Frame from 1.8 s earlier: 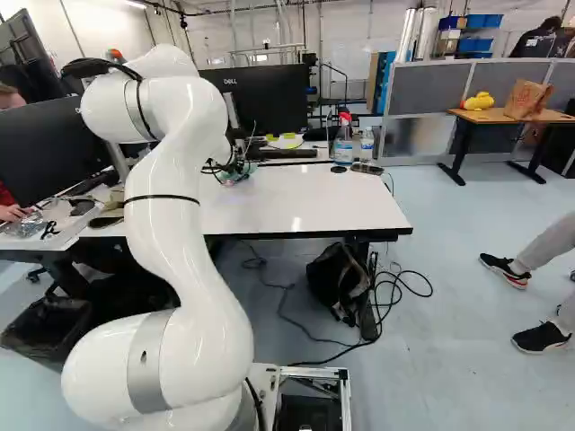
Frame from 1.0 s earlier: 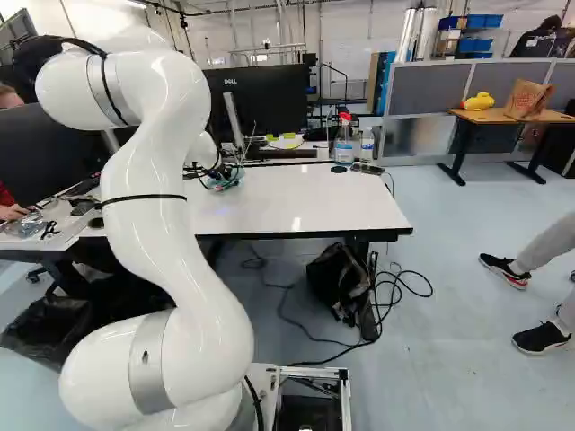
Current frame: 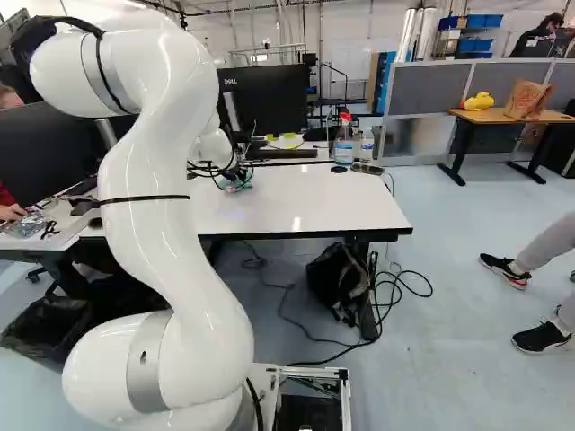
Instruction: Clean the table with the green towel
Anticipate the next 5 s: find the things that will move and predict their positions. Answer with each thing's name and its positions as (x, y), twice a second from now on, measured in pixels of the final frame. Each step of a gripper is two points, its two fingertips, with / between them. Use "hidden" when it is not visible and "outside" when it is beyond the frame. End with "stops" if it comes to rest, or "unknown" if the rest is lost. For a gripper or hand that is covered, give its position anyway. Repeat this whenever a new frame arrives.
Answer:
robot's right gripper: (242, 183)/(246, 183) (249, 178)/(254, 178) (250, 174)/(254, 174) (242, 173)/(246, 173) (233, 176)/(237, 176) (232, 172)/(236, 172) (229, 170)/(233, 170) (226, 175)/(230, 175) (225, 180)/(230, 180) (227, 186)/(231, 186) (227, 186)/(231, 186)

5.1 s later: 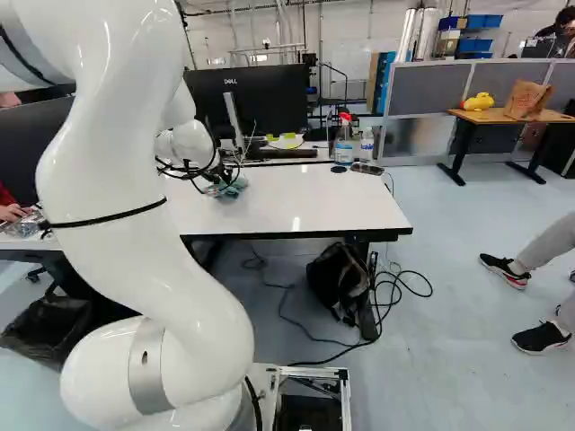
green towel: (227, 187) (229, 183) (226, 179) (223, 176) (222, 175) (221, 176) (221, 177) (221, 177) (223, 177) (230, 175) (231, 173)
robot's right gripper: (227, 185)/(232, 185) (229, 180)/(233, 180) (226, 176)/(230, 175) (222, 172)/(227, 172) (223, 171)/(227, 170) (224, 173)/(228, 172) (225, 179)/(230, 179) (226, 181)/(230, 181) (230, 181)/(234, 181) (238, 177)/(242, 177) (238, 174)/(241, 174)

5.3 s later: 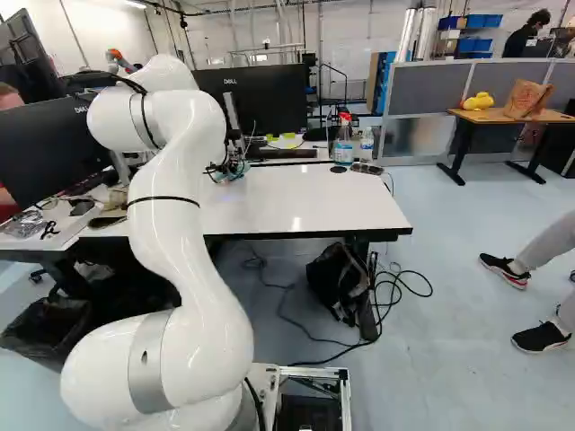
green towel: (230, 171) (222, 176) (219, 180) (224, 181) (233, 178) (233, 175) (231, 174) (229, 172) (223, 174) (223, 178) (225, 182)
robot's right gripper: (232, 175)/(236, 174) (224, 179)/(228, 179) (222, 183)/(226, 183) (231, 183)/(235, 183) (240, 178)/(244, 178) (246, 174)/(249, 174) (240, 172)/(244, 172) (231, 173)/(235, 173) (226, 178)/(230, 177) (226, 182)/(230, 182) (232, 185)/(236, 185)

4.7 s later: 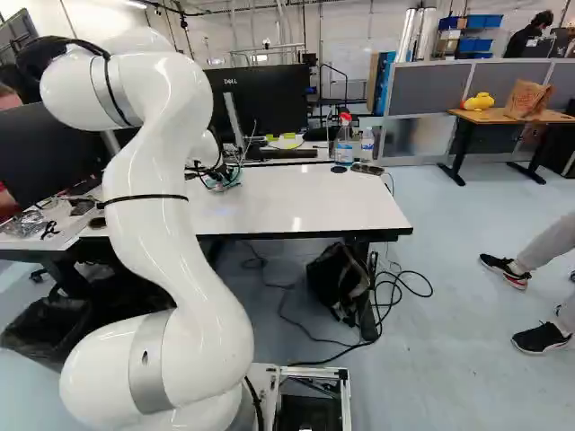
green towel: (223, 180) (226, 182) (230, 182) (234, 181) (242, 185) (247, 187) (247, 187) (248, 185) (260, 177) (272, 173) (285, 171)
robot's right gripper: (228, 183)/(232, 183) (232, 184)/(236, 184) (231, 180)/(236, 180) (233, 179)/(238, 179) (241, 183)/(245, 183) (246, 186)/(251, 186) (246, 186)/(251, 186) (246, 184)/(251, 184) (257, 175)/(262, 175) (270, 171)/(275, 171) (283, 169)/(288, 170)

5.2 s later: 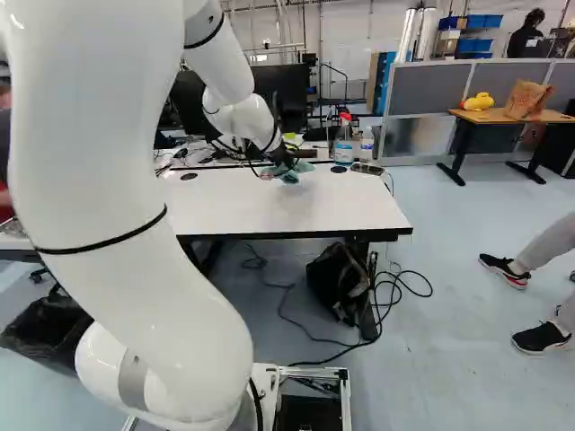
green towel: (291, 171) (304, 169) (315, 167) (325, 165) (332, 168) (329, 187) stops
robot's right gripper: (289, 168)/(294, 169) (302, 166)/(307, 167) (315, 164)/(320, 164) (328, 161)/(333, 162) (331, 160)/(338, 162) (319, 156)/(350, 163) (314, 156)/(345, 162) (301, 157)/(333, 162) (289, 158)/(320, 162) (276, 159)/(307, 163) (263, 161)/(295, 164)

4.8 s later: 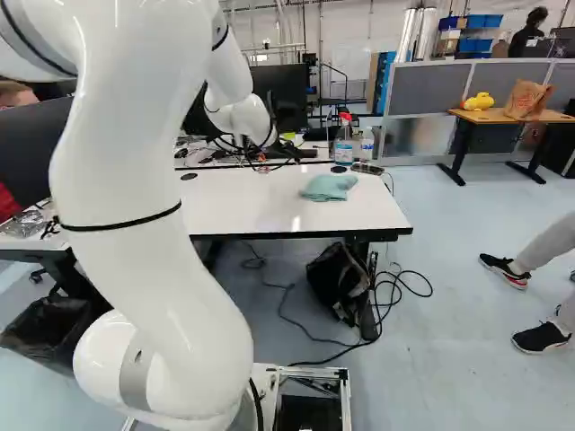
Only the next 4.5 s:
robot's right gripper: (268, 160)/(300, 164) (255, 163)/(287, 166) (245, 168)/(278, 170) (241, 173)/(276, 175) (241, 174)/(277, 176) (243, 177)/(279, 179) (246, 183)/(282, 185) (248, 192)/(285, 193) (247, 200)/(286, 200) (246, 205)/(285, 205)

